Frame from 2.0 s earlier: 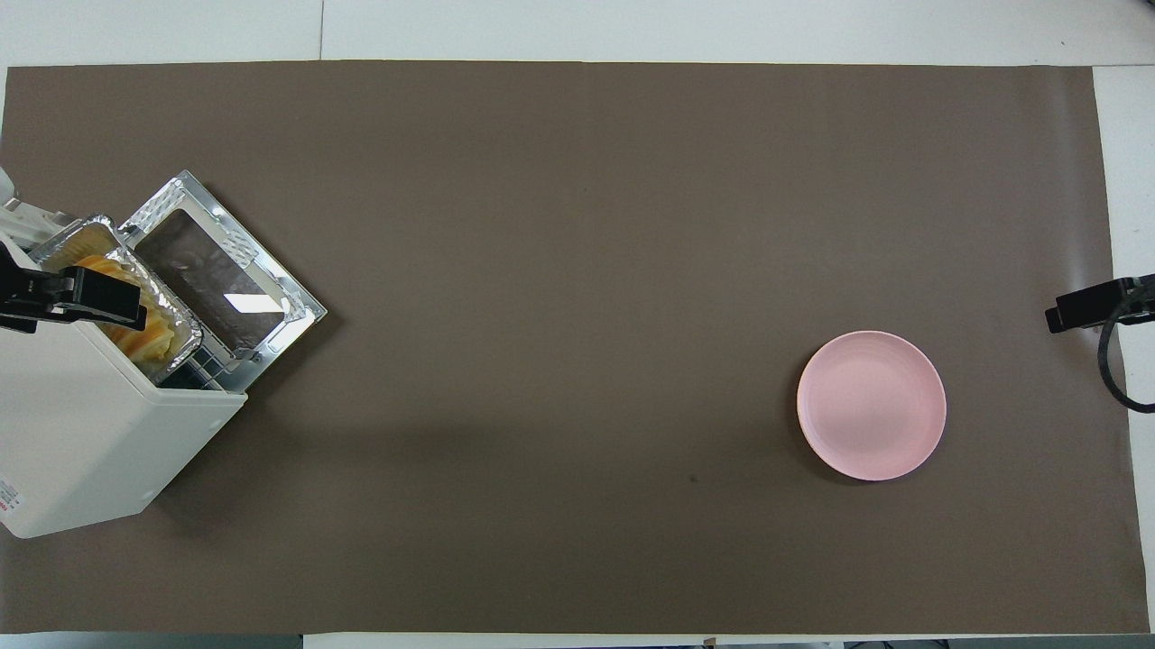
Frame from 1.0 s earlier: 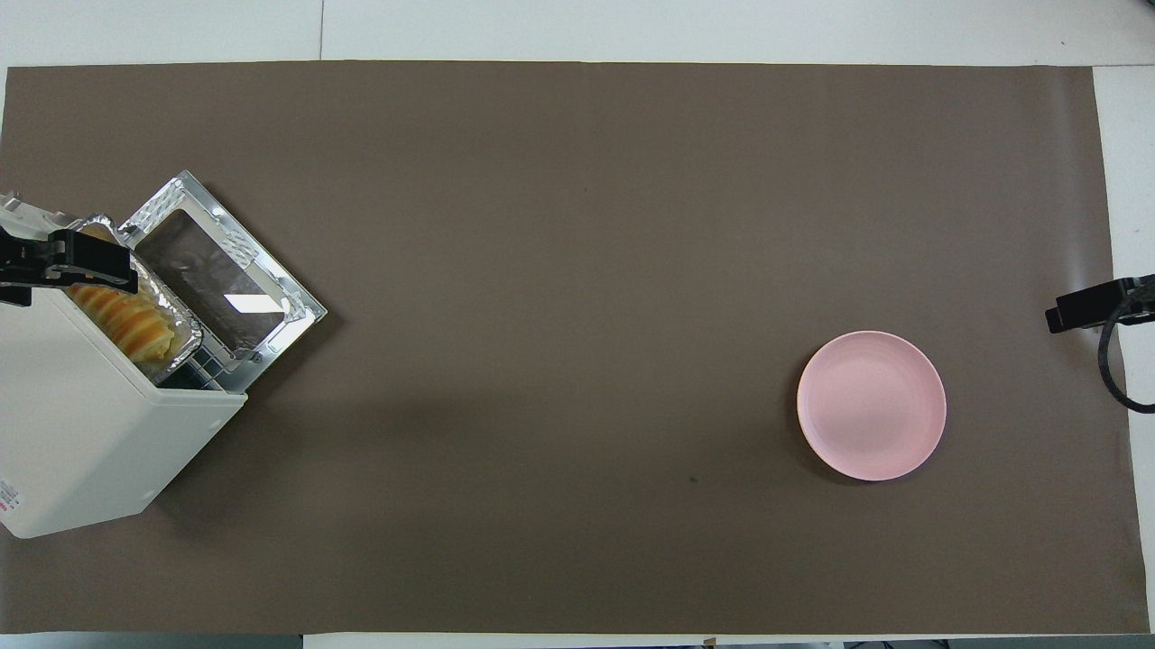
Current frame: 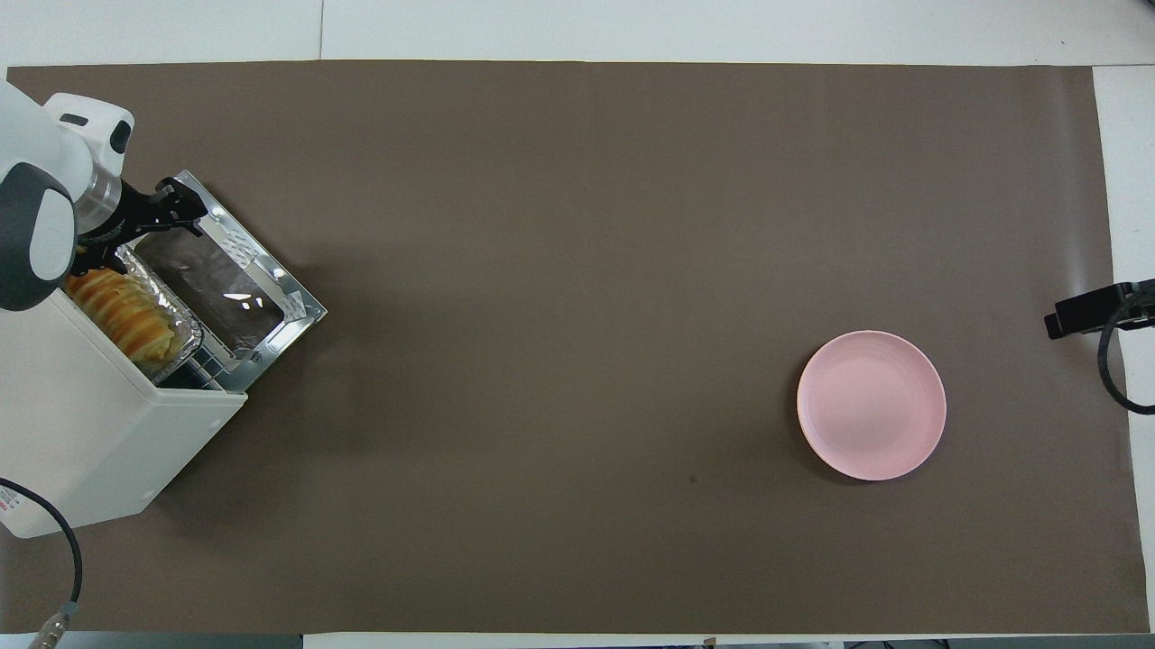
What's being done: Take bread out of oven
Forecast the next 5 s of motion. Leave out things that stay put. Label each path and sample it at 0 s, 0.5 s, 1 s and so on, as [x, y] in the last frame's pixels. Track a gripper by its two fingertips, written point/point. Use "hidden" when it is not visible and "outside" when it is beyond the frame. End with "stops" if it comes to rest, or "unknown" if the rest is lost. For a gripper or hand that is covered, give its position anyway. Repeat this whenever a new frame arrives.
foil tray: [115, 297] [116, 297] [127, 292] [194, 250] [429, 237] [514, 293] [537, 318] [542, 328] stops
golden ridged bread roll: [119, 305] [119, 305] [132, 302] [209, 242] hidden [519, 291] [540, 315] stops
robot's left gripper: [189, 225]/[118, 260] [202, 248]/[138, 286] [187, 275]/[170, 285] [258, 221]/[257, 222] [493, 260]/[492, 260] [556, 313]/[555, 313] [580, 326]/[578, 326] [588, 296]/[535, 301] [363, 219]/[276, 242] [185, 305]/[78, 324] [157, 328]/[53, 350]
robot's right gripper: [1151, 315]/[1056, 326] [1151, 315]/[1056, 326] [1151, 315]/[1056, 326] [1151, 315]/[1056, 326] [1151, 315]/[1056, 326] [1151, 318]/[1056, 329] outside/[1062, 330] [1149, 323]/[1055, 333] [1005, 316]/[912, 318] [833, 311]/[753, 304] [720, 317]/[649, 305]

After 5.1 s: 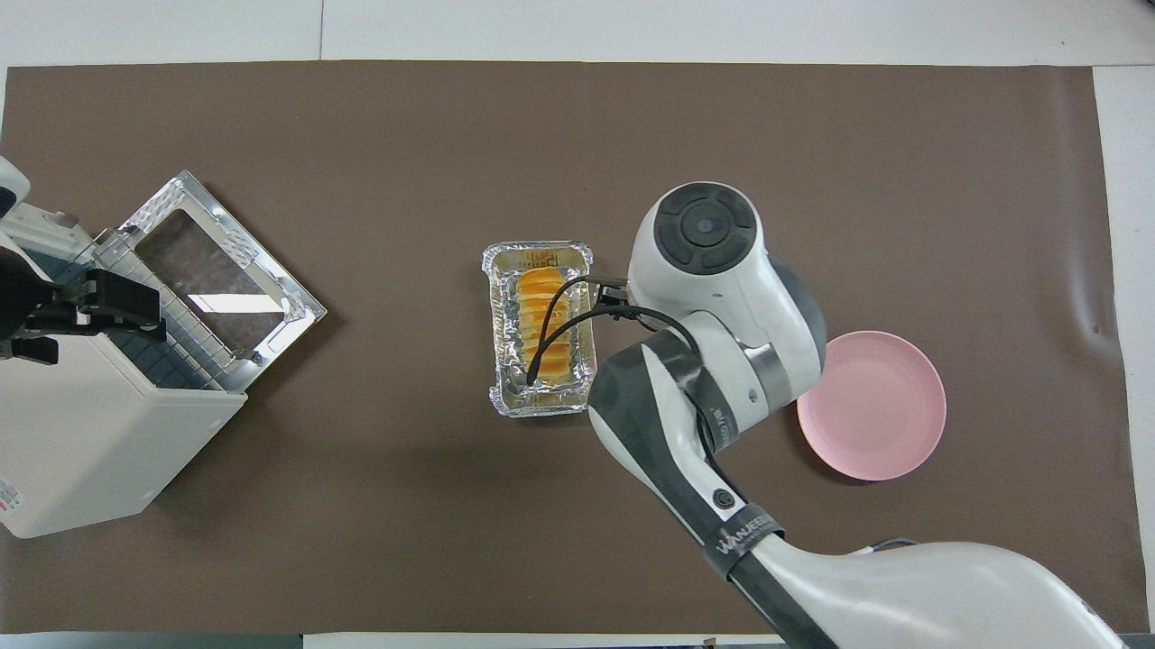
foil tray: [541, 328] [541, 328] [541, 328] [542, 328] [565, 314] [613, 280] [764, 239] [851, 225] [834, 204] stops
golden ridged bread roll: [543, 323] [543, 323] [543, 323] [543, 323] [567, 311] [618, 278] [760, 236] [842, 223] [825, 200] stops
robot's left gripper: [154, 329]/[51, 350] [176, 330]/[75, 349] [155, 333]/[52, 347] stops
robot's right gripper: [687, 325]/[618, 313] [643, 328]/[578, 318] [639, 322]/[577, 321] [613, 309]/[585, 310] [598, 309]/[597, 309] [653, 271]/[652, 271] [828, 216]/[827, 216] [894, 203]/[893, 203] [873, 183]/[872, 183] [872, 188]/[857, 189] [907, 189]/[845, 202]

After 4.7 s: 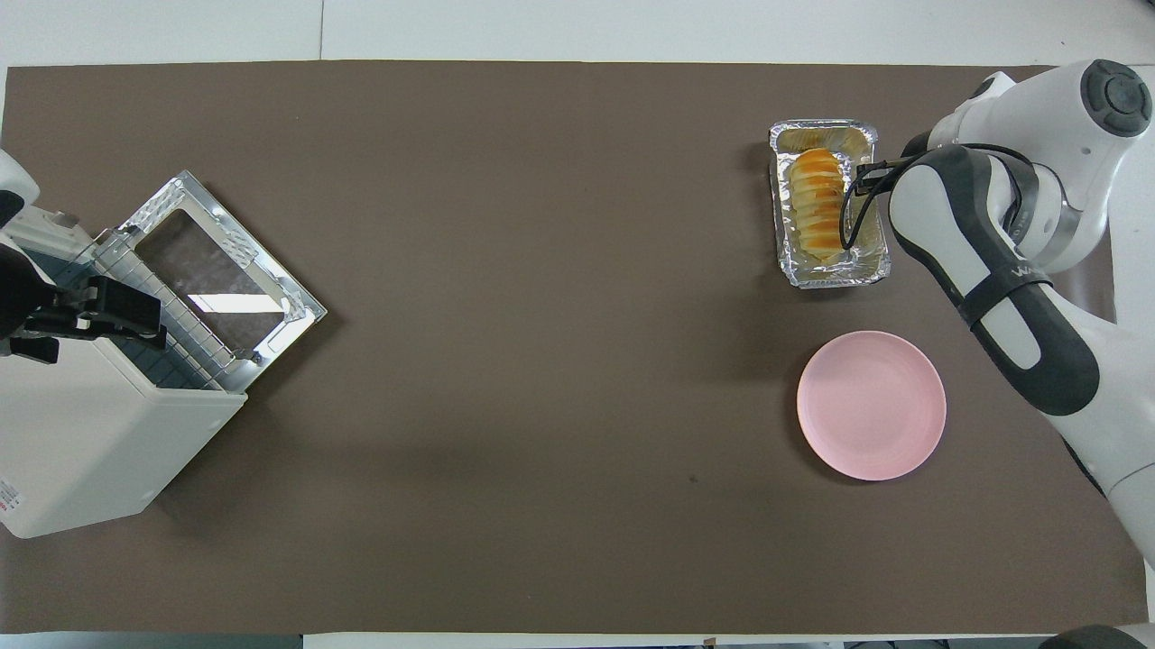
golden ridged bread roll: [818, 202] [818, 202] [818, 202] [818, 202] [818, 202] [818, 202] [821, 210] [852, 236] [866, 307] [864, 391] [850, 395]
robot's right gripper: [886, 196]/[850, 201] [892, 187]/[827, 201] [868, 190]/[804, 203] [859, 192]/[796, 205] [845, 195]/[799, 203] [823, 199]/[813, 201] [828, 205]/[822, 206] [859, 213]/[853, 214] [880, 314]/[873, 315] [867, 389]/[861, 390] [854, 393]/[848, 394]

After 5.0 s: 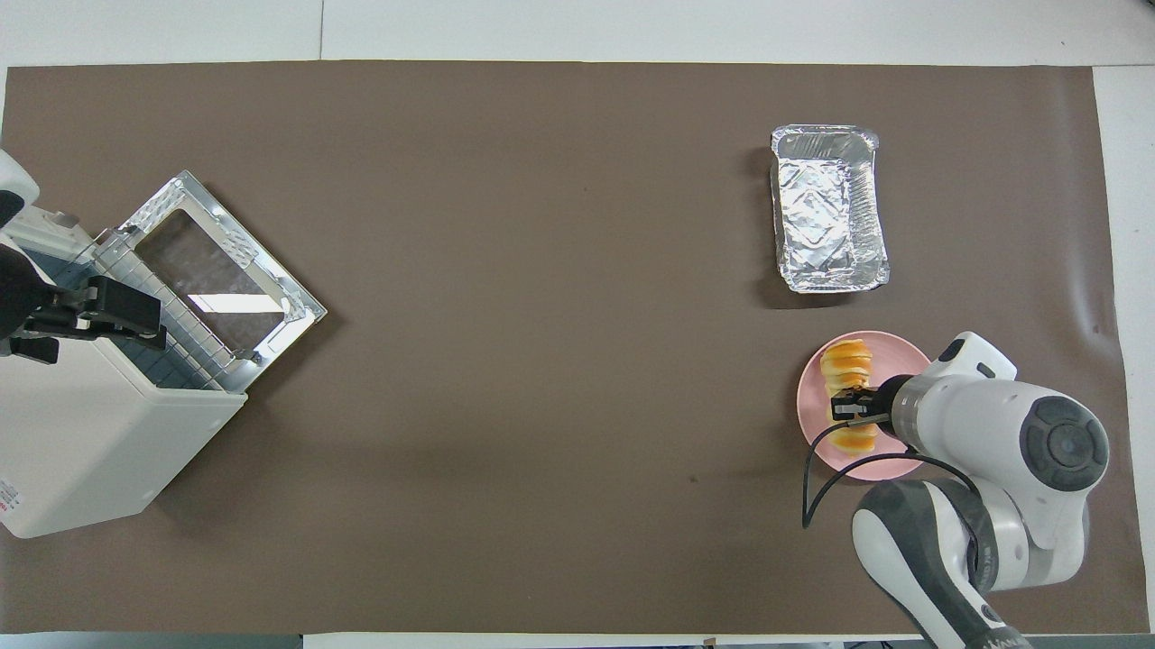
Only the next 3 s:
robot's right gripper: [854, 393]/[848, 394] [872, 391]/[834, 395] [932, 350]/[859, 359] [1038, 321]/[953, 339] [1144, 350]/[1046, 368] [1148, 335]/[1051, 350] outside/[1062, 332]

